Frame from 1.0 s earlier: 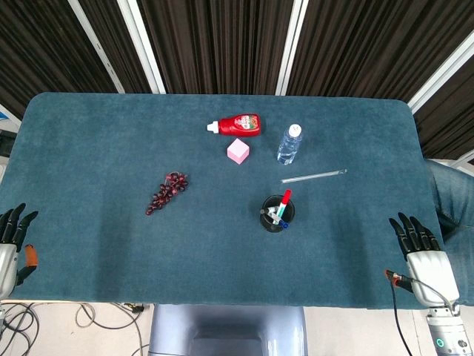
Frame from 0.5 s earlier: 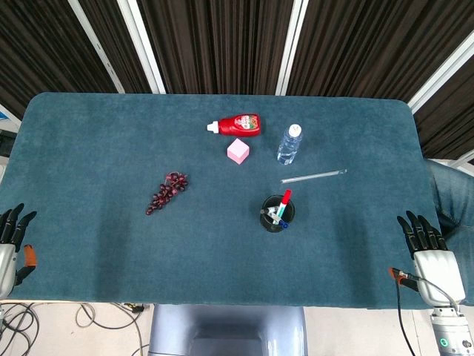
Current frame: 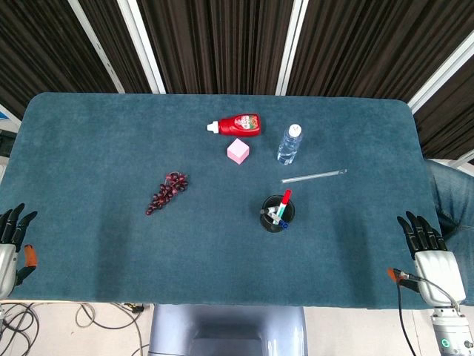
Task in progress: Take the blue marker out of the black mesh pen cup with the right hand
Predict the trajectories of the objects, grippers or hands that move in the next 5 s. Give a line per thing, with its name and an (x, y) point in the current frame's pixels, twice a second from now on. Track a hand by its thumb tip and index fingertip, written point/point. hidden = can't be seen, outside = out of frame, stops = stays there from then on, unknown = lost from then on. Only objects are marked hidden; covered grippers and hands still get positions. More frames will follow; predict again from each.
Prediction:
right robot hand: (388, 269)/(398, 217) (373, 259)/(378, 205) (330, 243)/(327, 200) (308, 240)/(307, 206) (293, 234)/(294, 206) (283, 232)/(287, 212) (280, 230)/(283, 220) (281, 227)/(284, 218) (283, 227)/(285, 218) stops

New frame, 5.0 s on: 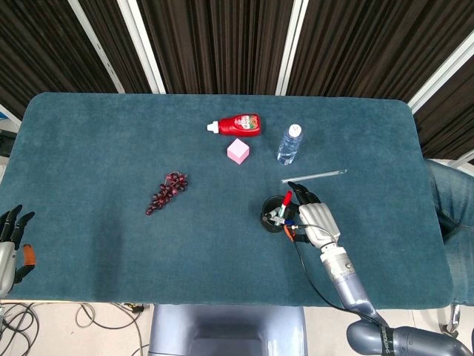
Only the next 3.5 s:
blue-capped marker: (281, 220) (281, 216) (309, 173) (329, 179) (319, 201) (307, 211) (307, 238) (307, 238)
black-capped marker: (273, 214) (270, 208) (284, 203) (277, 203) (271, 213) stops
right robot hand: (285, 226)/(288, 218) (285, 221)/(288, 213) (315, 180)/(315, 170) (334, 186)/(336, 176) (324, 205)/(326, 197) (312, 216)/(313, 205) (309, 249)/(307, 196) (356, 240)/(361, 188)

